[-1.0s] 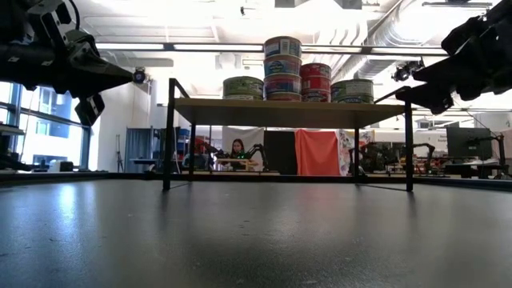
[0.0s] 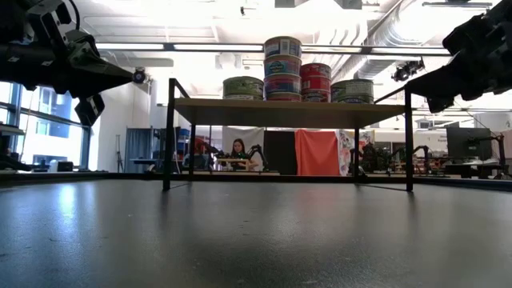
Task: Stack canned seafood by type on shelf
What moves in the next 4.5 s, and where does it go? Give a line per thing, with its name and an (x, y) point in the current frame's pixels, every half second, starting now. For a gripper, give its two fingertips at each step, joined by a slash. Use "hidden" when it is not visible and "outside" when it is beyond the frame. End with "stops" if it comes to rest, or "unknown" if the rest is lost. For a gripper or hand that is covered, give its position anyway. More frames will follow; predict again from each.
left gripper: (133, 76)/(133, 78) (133, 76)/(133, 78) (133, 76)/(133, 78) (133, 76)/(133, 78) (125, 53)/(125, 56) (122, 59)/(121, 63) stops

